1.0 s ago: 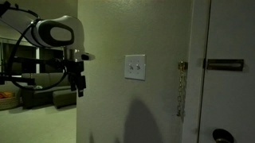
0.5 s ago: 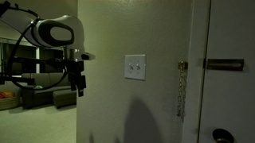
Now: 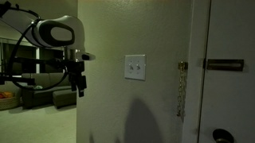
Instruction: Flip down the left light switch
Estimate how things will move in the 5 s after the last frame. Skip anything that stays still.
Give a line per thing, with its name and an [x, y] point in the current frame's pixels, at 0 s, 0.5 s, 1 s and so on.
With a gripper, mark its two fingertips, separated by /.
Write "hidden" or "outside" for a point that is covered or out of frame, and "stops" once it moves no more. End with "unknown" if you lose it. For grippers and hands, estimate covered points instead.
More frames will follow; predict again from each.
gripper: [81, 96]/[74, 91] [86, 97]/[79, 92] [92, 99]/[84, 94] [101, 102]/[89, 99] [103, 102]/[90, 99] [107, 96]/[94, 94] [118, 86]/[107, 85] [123, 77]/[119, 77] [127, 67]/[122, 68] [129, 64]/[126, 64] [131, 64]/[129, 64]

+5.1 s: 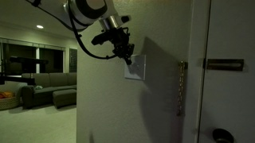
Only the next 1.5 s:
gripper: [131, 64]/[129, 64] [130, 68]/[129, 68] [129, 70]/[127, 70] [124, 87]/[116, 87]

